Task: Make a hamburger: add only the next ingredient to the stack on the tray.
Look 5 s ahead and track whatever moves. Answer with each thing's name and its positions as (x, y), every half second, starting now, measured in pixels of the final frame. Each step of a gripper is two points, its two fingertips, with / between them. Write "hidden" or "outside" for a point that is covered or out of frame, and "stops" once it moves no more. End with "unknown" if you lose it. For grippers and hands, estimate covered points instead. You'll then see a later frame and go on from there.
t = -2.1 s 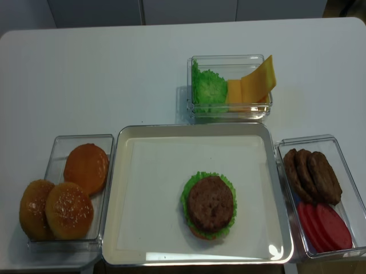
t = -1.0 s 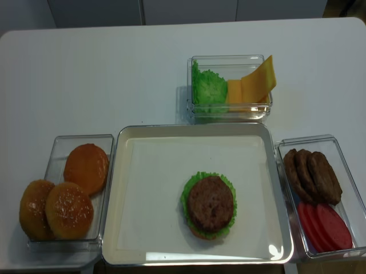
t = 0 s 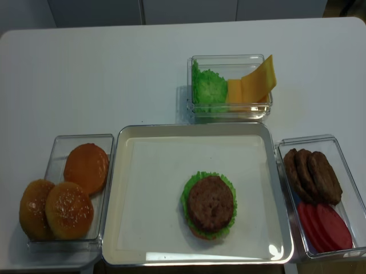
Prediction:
yellow cheese slice: (259, 82) (259, 82) (259, 82) (259, 82) (259, 82) (259, 82) (260, 82) (267, 77) (275, 74) (267, 90) (246, 120)
black robot gripper: outside (322, 131)/(325, 120) (285, 64)/(289, 41) (269, 78)/(268, 56) (268, 84)/(265, 61) (268, 83)/(265, 63) (270, 79)/(268, 63) (274, 68)/(272, 56) (280, 55)/(278, 48) (270, 63)/(269, 57) (248, 94)/(246, 87)

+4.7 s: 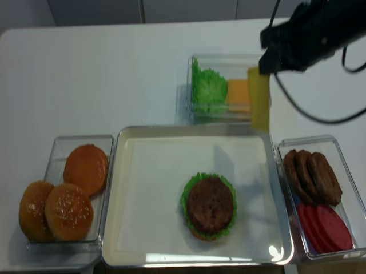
yellow cheese slice: (259, 99) (236, 136) (222, 156) (208, 176) (200, 189) (199, 193) (196, 200) (203, 200) (211, 197) (216, 196) (218, 199)
black robot gripper: (262, 72)/(261, 65) (237, 111)/(235, 104) (222, 131)/(219, 124) (206, 152)/(203, 145) (196, 164)/(193, 158) (194, 169)/(190, 162) (192, 174)/(188, 168) (199, 175)/(195, 168) (207, 172)/(201, 166) (211, 172)/(204, 167) (216, 175)/(204, 172)

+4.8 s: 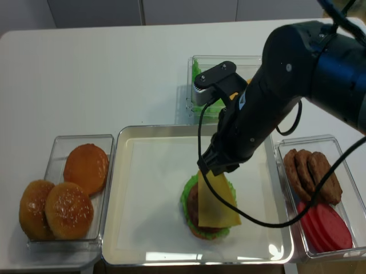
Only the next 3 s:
black robot gripper: (214, 175)/(204, 171) (218, 176)/(205, 173) (226, 172)/(210, 169) (246, 156)/(229, 150) (312, 147)/(298, 139) outside outside

